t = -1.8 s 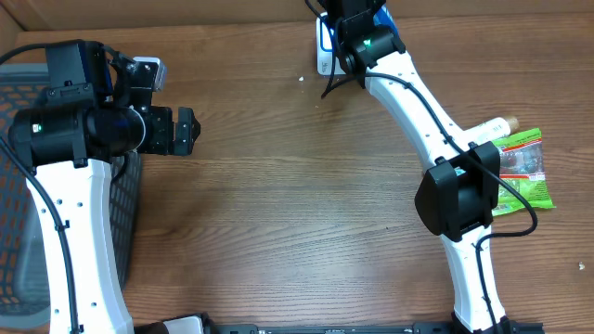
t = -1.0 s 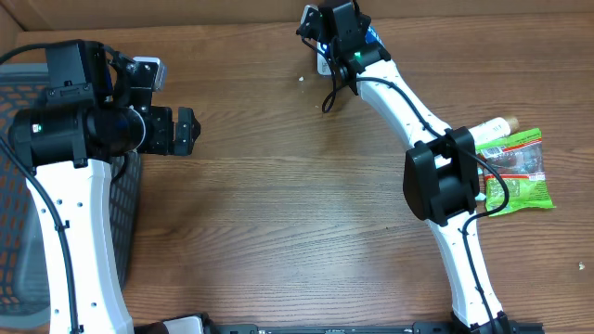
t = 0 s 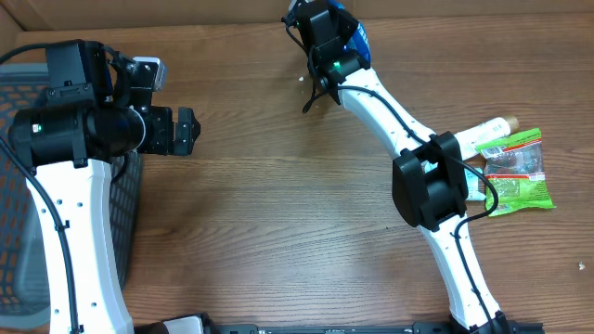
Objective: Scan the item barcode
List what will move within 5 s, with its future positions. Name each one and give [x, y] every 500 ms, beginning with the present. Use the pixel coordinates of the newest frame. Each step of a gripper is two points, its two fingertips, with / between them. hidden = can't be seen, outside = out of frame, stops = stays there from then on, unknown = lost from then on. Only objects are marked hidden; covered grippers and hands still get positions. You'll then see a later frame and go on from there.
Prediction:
blue snack packet: [355, 39] [361, 51] [357, 56] [355, 56] hidden [415, 119] [469, 159] [467, 170] stops
robot's right gripper: [341, 16]/[341, 15] [349, 23]/[349, 22] [339, 34]/[339, 34] [334, 37]/[334, 36] [312, 59]/[313, 59] [451, 69]/[451, 69] [484, 131]/[493, 133] [507, 106]/[528, 112] [564, 118]/outside [545, 129]/outside [543, 125]/outside

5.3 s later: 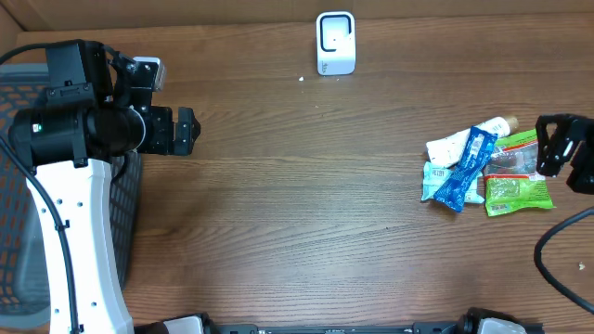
robot's left gripper: [142, 127]/[196, 129] [142, 127]/[196, 129] [143, 127]/[196, 129] [143, 126]/[196, 129] [143, 126]/[196, 129] [143, 126]/[196, 129] [143, 126]/[196, 129] [135, 110]/[191, 115] [161, 155]/[216, 165] [171, 191]/[222, 196] [174, 193]/[224, 198]
robot's right gripper: [541, 122]/outside [535, 112]/outside [515, 70]/[585, 74] [439, 142]/[498, 129] [428, 192]/[480, 180] stops

